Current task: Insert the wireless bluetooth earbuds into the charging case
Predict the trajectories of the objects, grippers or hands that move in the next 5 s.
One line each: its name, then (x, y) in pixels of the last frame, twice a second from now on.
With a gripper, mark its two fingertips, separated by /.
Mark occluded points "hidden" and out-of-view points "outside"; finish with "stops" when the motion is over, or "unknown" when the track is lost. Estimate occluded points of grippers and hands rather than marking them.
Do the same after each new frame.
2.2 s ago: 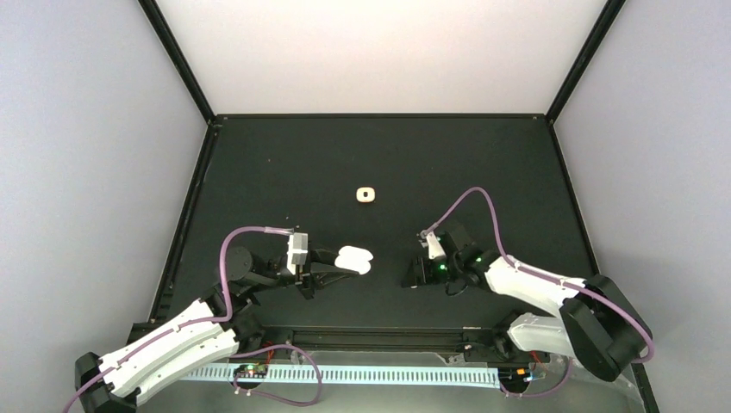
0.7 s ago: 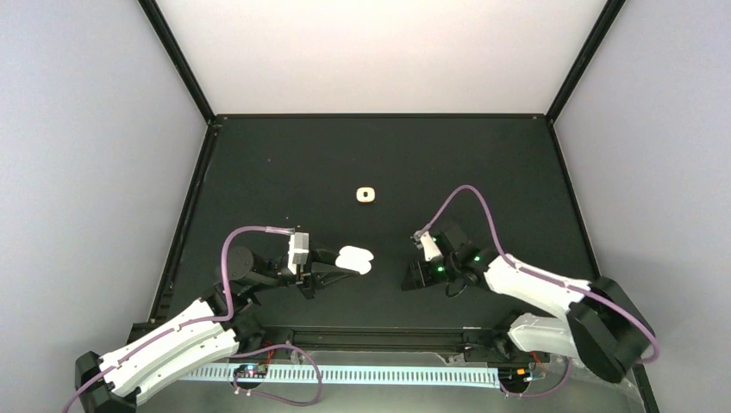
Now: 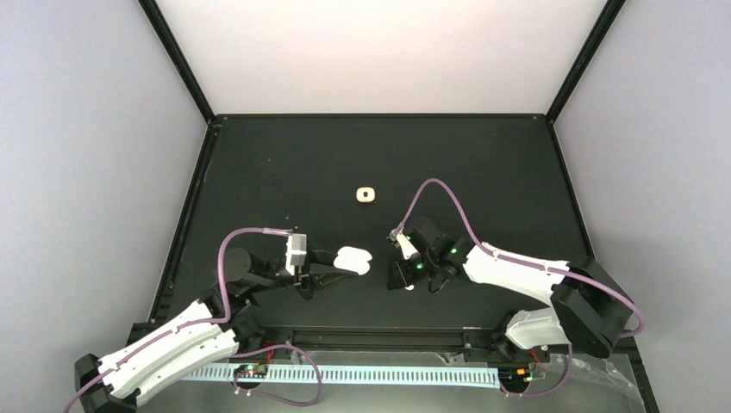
white earbud: (409, 285) (409, 285) hidden hidden hidden hidden (401, 278) (397, 281) (398, 283) (398, 283) (399, 271)
right gripper: (387, 287)/(399, 290) (391, 290)/(402, 292) (396, 287)/(408, 290) (403, 284)/(413, 289) (408, 282)/(415, 289) (410, 282)/(417, 290) (400, 275)/(409, 282) (394, 275)/(402, 278) (393, 280)/(401, 282) (395, 282)/(401, 285) (400, 270)/(404, 274)

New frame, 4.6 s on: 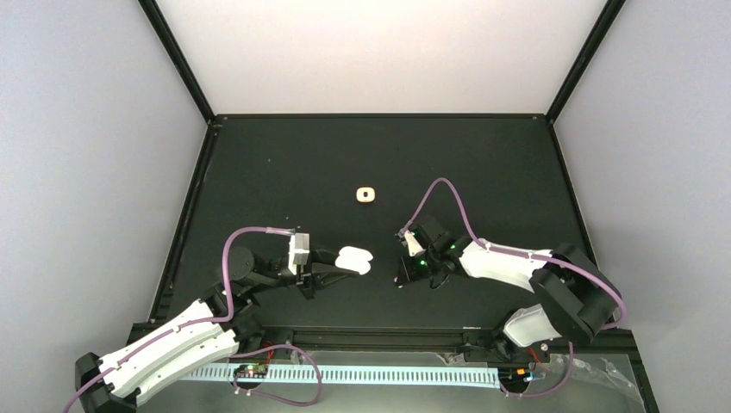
white charging case: (354, 260) (355, 261) (356, 261) (363, 267) (368, 280) stops
white earbud: (397, 283) (400, 267) (403, 251) (405, 281) (383, 292) (378, 293) (376, 293) (375, 293) (374, 287) (376, 285) hidden
left gripper: (352, 257)/(352, 274) (353, 257)/(353, 274) (355, 258)/(354, 275) (362, 265)/(360, 281) (367, 277)/(363, 293) (366, 278)/(363, 295) (365, 279)/(362, 296) (365, 280)/(362, 297) (365, 275)/(362, 291) stops
right gripper: (396, 282)/(401, 285) (402, 266)/(405, 271) (407, 250)/(408, 256) (410, 279)/(411, 286) (387, 287)/(388, 294) (382, 286)/(383, 293) (380, 287)/(381, 294) (378, 287)/(380, 294) (376, 287)/(377, 294) (389, 256)/(391, 260) (367, 260)/(370, 265)

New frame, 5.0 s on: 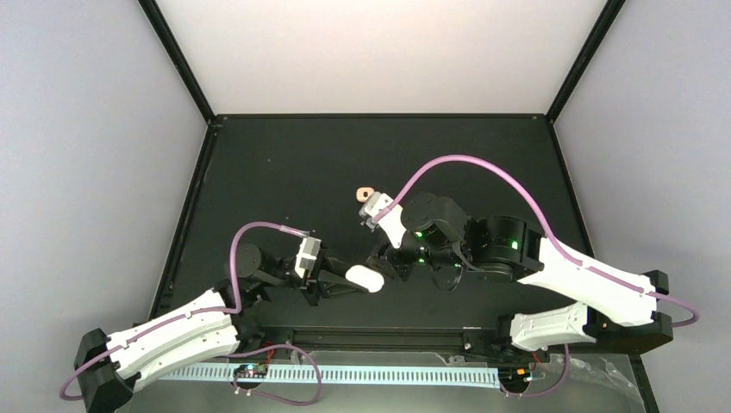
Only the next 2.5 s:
white charging case: (364, 278) (363, 277) (367, 273) (365, 261) (356, 238) (351, 224)
left gripper: (364, 274)/(361, 290) (363, 273)/(361, 289) (366, 268)/(364, 284) (364, 255)/(364, 271) (356, 230)/(357, 247) (351, 214)/(353, 232)
right gripper: (365, 260)/(369, 266) (369, 261)/(372, 267) (368, 255)/(372, 262) (378, 246)/(382, 253) (406, 237)/(410, 243) (424, 230)/(427, 236)

